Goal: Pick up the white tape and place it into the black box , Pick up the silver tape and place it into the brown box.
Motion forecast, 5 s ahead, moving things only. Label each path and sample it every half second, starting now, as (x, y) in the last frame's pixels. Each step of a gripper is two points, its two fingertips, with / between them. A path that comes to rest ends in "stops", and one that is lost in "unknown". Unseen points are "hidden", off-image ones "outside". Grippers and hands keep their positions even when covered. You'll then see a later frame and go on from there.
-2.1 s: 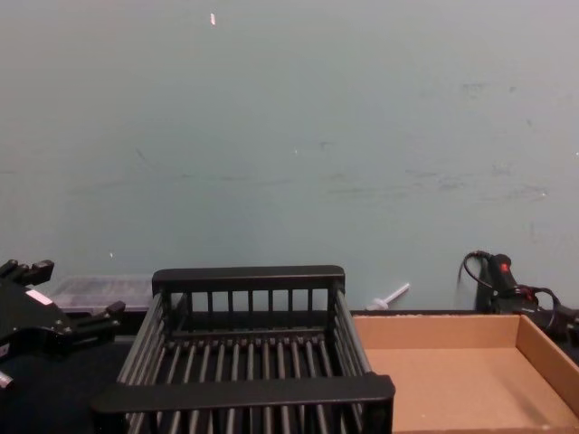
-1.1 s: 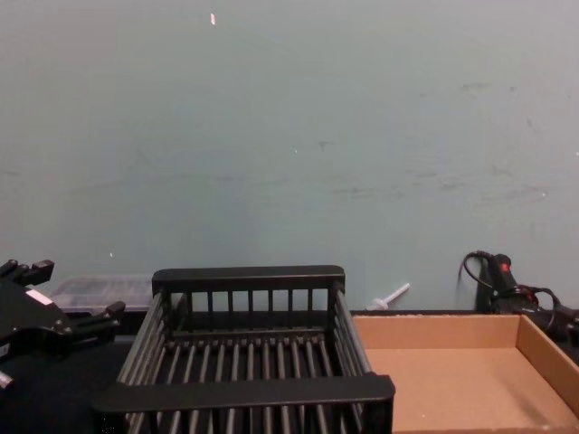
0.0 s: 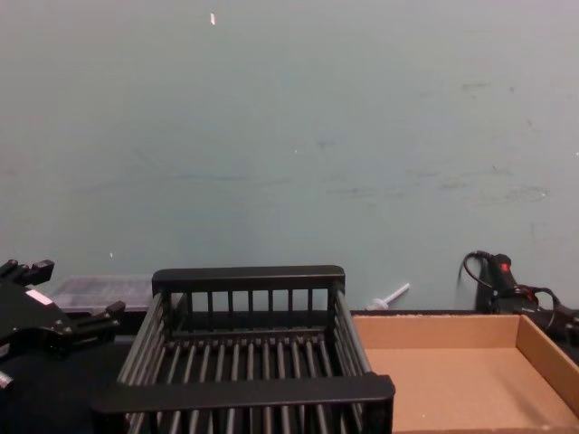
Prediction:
robot's right gripper: (560, 306)/outside (549, 315)/outside (547, 360)/outside outside outside outside outside outside outside outside outside

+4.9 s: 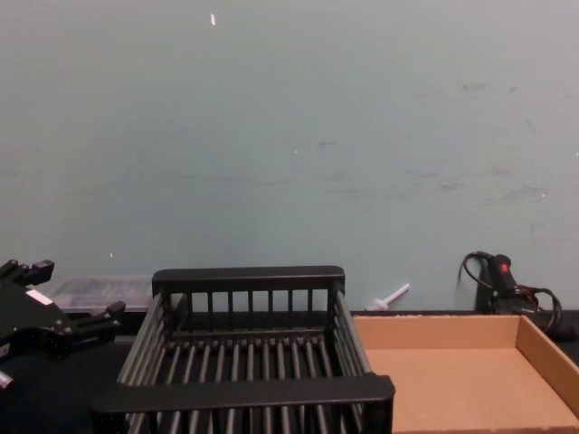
white tape roll: hidden hidden hidden hidden hidden hidden (422, 267) (347, 267) (293, 295) (285, 319) (290, 364)
robot's right gripper: outside outside outside outside outside (545, 290)/(552, 286) (462, 233)/(468, 228) (368, 223)/(373, 219) (312, 259)/(318, 255) (307, 268)/(313, 264) (298, 272)/(317, 257)

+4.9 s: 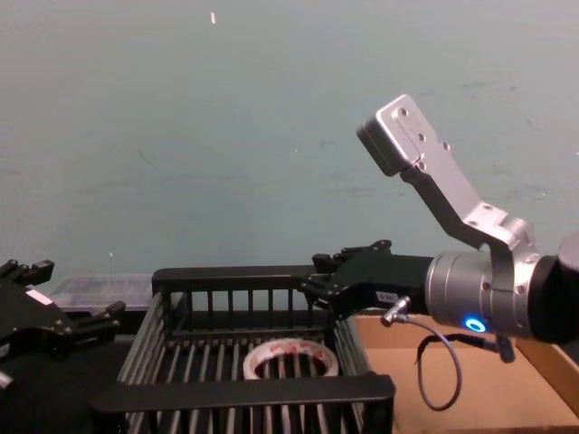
robot's right gripper: (300, 271)/(316, 258) (287, 280)/(326, 250) (282, 284)/(331, 246) (300, 269)/(350, 233) (360, 257)/(412, 220) (411, 344)/(462, 295) outside/(456, 404) outside outside outside outside

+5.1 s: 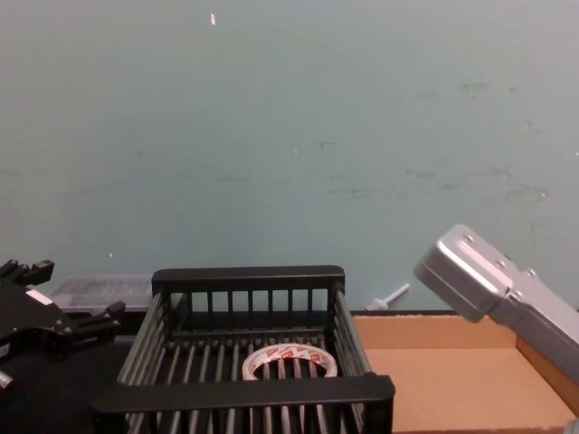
silver tape roll: hidden hidden hidden hidden hidden hidden (475, 341) (485, 285) (454, 283) (441, 327) (438, 345)
robot's right gripper: outside outside outside outside outside (393, 409)/(402, 397) (475, 311)/(485, 303) (494, 260)/(504, 255) (464, 263)/(474, 259) (446, 308)/(456, 304) (445, 320)/(454, 316)

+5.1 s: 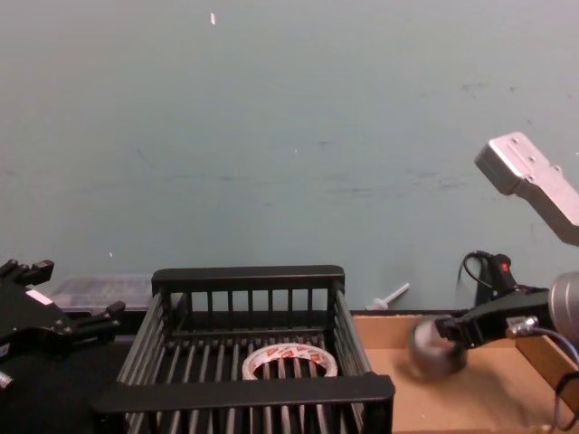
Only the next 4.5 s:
silver tape roll: (438, 347) (446, 371) stops
robot's right gripper: (444, 320)/(454, 316) (430, 325)/(464, 310) (422, 328)/(473, 306) (424, 301)/(478, 278) (447, 271)/(507, 244) (452, 296)/(514, 267) stops

